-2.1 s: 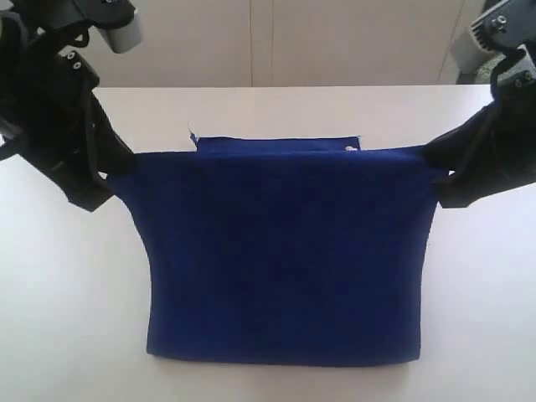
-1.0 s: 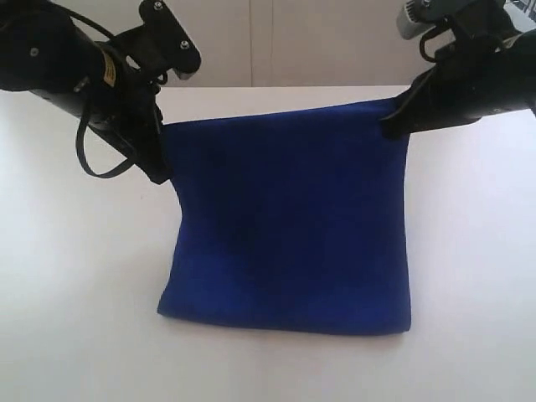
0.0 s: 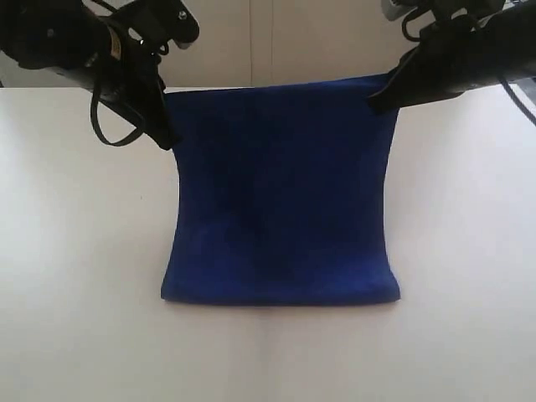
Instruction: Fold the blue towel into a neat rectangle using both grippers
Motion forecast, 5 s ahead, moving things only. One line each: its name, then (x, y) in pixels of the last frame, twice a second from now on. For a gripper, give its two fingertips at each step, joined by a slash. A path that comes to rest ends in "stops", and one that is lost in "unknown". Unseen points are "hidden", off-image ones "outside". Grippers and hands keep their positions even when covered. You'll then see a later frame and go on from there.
blue towel: (281, 193) (281, 197) (280, 205) (280, 212) (280, 216) (280, 216) (279, 209) (279, 216) stops
robot's left gripper: (157, 95)/(159, 98) (167, 92)/(170, 94) (178, 106)/(180, 108) (185, 125)/(187, 127) (191, 135)/(193, 137) (192, 124)/(194, 126) (194, 122)/(196, 124) (185, 112)/(204, 131) (169, 113)/(188, 129) (126, 129)/(129, 130) (106, 194)/(109, 195)
robot's right gripper: (393, 82)/(394, 82) (389, 89)/(390, 89) (383, 108)/(384, 108) (371, 116)/(372, 116) (366, 129)/(367, 129) (366, 123)/(366, 123) (360, 119)/(361, 119) (351, 124)/(370, 113) (351, 116)/(369, 107) (359, 133)/(359, 133) (388, 193)/(388, 193)

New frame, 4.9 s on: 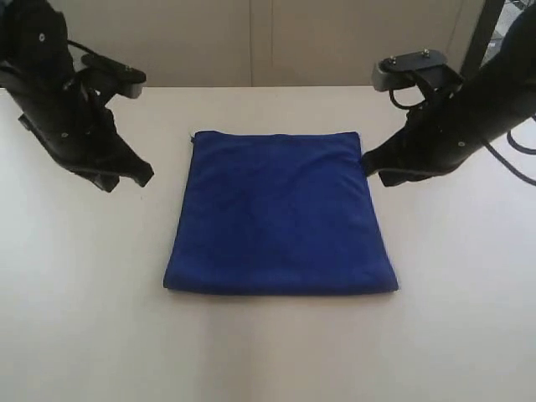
blue towel: (279, 217) (279, 217) (279, 217) (279, 217) (279, 217) (279, 217) (275, 223) (272, 228) (265, 250) (264, 245) (264, 234)
robot's left gripper: (108, 180)/(111, 182) (138, 221)/(140, 223) (170, 240)/(170, 243) (172, 251)/(173, 277) (176, 268)/(175, 295) (176, 279)/(175, 305) (176, 291)/(175, 294) (165, 306)/(165, 309) (142, 325)/(142, 328) (145, 315)/(145, 318) (151, 232)/(152, 235)
robot's right gripper: (383, 178)/(383, 178) (380, 224)/(380, 223) (379, 258)/(380, 250) (376, 282)/(377, 253) (378, 296)/(376, 267) (377, 304)/(375, 275) (374, 292)/(374, 288) (379, 294)/(379, 292) (388, 316)/(388, 314) (385, 276)/(385, 275) (368, 209)/(368, 208)

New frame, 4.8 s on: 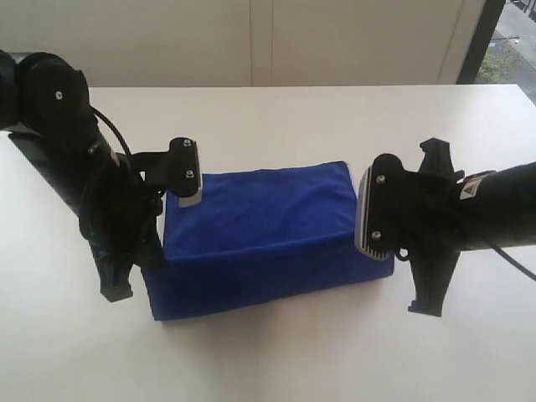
blue towel: (264, 240) (264, 226) (263, 195) stops
robot's left gripper: (154, 263)/(155, 266) (167, 187)/(168, 190) (165, 144)/(166, 147) (170, 134)/(171, 136) (177, 140)/(179, 142) (173, 125)/(186, 153) (131, 158)/(133, 160) (132, 174)/(135, 174) (160, 192)/(162, 192) (169, 188)/(172, 188) (180, 171)/(183, 170)
robot's right gripper: (378, 236)/(378, 234) (352, 184)/(353, 183) (343, 138)/(343, 137) (329, 127)/(330, 125) (335, 139)/(337, 134) (332, 140)/(345, 108) (341, 112)/(341, 112) (378, 175)/(378, 175) (374, 203)/(374, 203) (369, 217)/(369, 217) (365, 229)/(365, 229)

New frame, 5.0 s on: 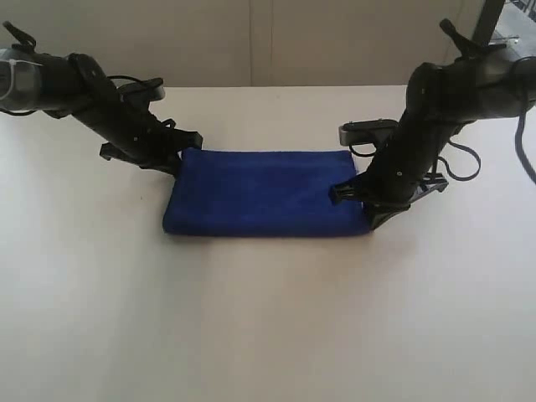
robot's left gripper: (180, 171)/(183, 170) (153, 181)/(155, 181) (114, 158)/(117, 157) (67, 151)/(70, 151) (18, 154)/(21, 154) outside outside stops
robot's right gripper: (365, 229)/(365, 229) (369, 226)/(369, 226) (394, 183)/(394, 183) (451, 185)/(451, 185) (506, 173)/(506, 173) outside outside outside outside outside outside

